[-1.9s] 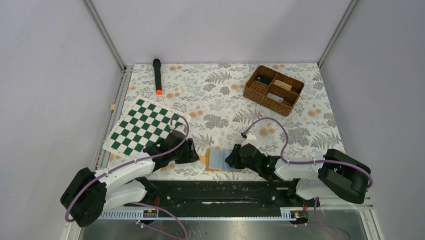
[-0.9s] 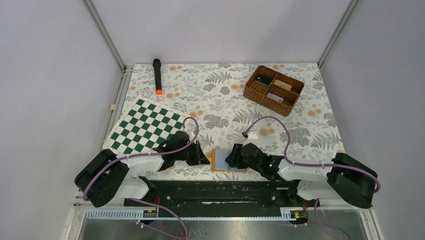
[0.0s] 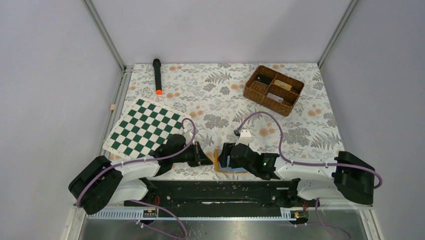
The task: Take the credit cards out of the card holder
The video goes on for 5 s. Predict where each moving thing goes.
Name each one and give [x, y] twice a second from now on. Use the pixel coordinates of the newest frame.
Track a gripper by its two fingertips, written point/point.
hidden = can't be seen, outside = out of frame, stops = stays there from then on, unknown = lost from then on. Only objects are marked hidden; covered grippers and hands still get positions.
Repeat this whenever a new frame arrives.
robot's right gripper: [219, 158]/[231, 157] [221, 160]/[234, 159] [218, 162]/[232, 160] [221, 162]/[231, 161] [230, 161]/[241, 160] [218, 157]/[223, 156] [216, 160]/[228, 158] [217, 160]/[230, 158] [218, 163]/[231, 160] [220, 163]/[230, 162] [236, 159]/[247, 157]

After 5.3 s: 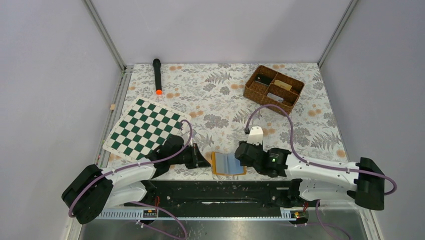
robot's right gripper: [241, 156]/[251, 154] [223, 160]/[233, 157] [216, 164]/[229, 162] [219, 164]/[227, 163] [216, 162]/[227, 160] [214, 164]/[225, 162] [215, 161]/[228, 160] [216, 162]/[230, 161] [218, 164]/[232, 163] [214, 164]/[227, 163] [218, 163]/[227, 163]

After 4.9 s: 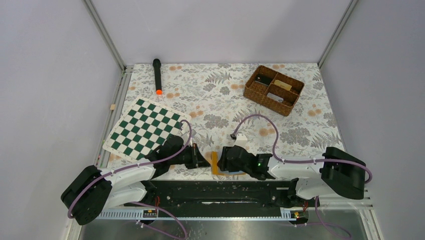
robot's left gripper: [210, 165]/[210, 165] [210, 165]/[210, 165] [210, 165]/[210, 165] [205, 165]/[209, 165] [220, 157]/[223, 157] [224, 163]/[227, 163] [222, 163]/[225, 163] stops
robot's right gripper: [218, 164]/[226, 163] [222, 162]/[230, 162] [233, 163]/[242, 163] [232, 163]/[244, 162] [239, 158]/[249, 158] [237, 161]/[247, 161] [233, 159]/[240, 159] [235, 157]/[238, 158] [234, 157]/[237, 158] [238, 162]/[243, 162] [234, 163]/[238, 163]

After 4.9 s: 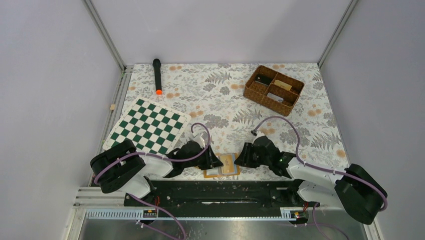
gold credit card: [226, 164] [225, 163] [225, 164] [225, 164] [226, 165] [225, 165] [225, 165] [225, 164] [221, 164] [216, 163] [211, 161]
robot's left gripper: [220, 164]/[223, 164] [220, 164]/[223, 164] [220, 165]/[222, 164] [219, 165]/[222, 164] [219, 165]/[222, 164] [219, 165]/[222, 164] [222, 164]/[223, 163] [222, 163]/[222, 163] [217, 162]/[218, 162] [213, 161]/[213, 161] [207, 159]/[207, 159]

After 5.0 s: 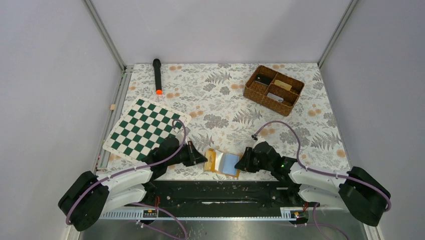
gold credit card: [211, 161] [212, 165] [216, 170] [217, 173] [218, 174] [217, 175] [217, 173] [231, 143] [266, 93] [283, 79] [283, 81]
robot's left gripper: [207, 159]/[207, 159] [210, 162]/[210, 162] [213, 168]/[213, 168] [214, 169]/[214, 169] [215, 170]/[215, 170] [215, 171]/[215, 171] [212, 171]/[216, 171] [206, 152]/[217, 156] [190, 146]/[206, 153] [186, 147]/[202, 154] [185, 146]/[201, 153]
robot's right gripper: [235, 166]/[237, 166] [224, 158]/[231, 155] [218, 165]/[223, 162] [218, 167]/[222, 164] [219, 165]/[224, 161] [221, 165]/[221, 164] [220, 165]/[220, 165] [237, 137]/[237, 137] [275, 89]/[275, 89] [291, 77]/[291, 77] [291, 79]/[291, 79]

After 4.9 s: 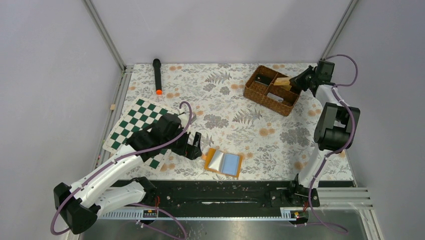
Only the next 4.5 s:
robot's left gripper: [185, 146]/[201, 153] [185, 146]/[201, 153] [185, 146]/[201, 153] [185, 146]/[201, 153] [185, 146]/[201, 153] [185, 146]/[201, 153] [184, 146]/[201, 153] [182, 144]/[199, 151] [176, 129]/[194, 136] [170, 130]/[187, 136]
robot's right gripper: [291, 80]/[291, 80] [295, 75]/[295, 75] [293, 80]/[293, 80] [289, 80]/[289, 80] [287, 80]/[287, 80] [286, 79]/[287, 81] [287, 80]/[290, 86] [287, 78]/[293, 84] [265, 124]/[280, 127] [270, 147]/[283, 147]

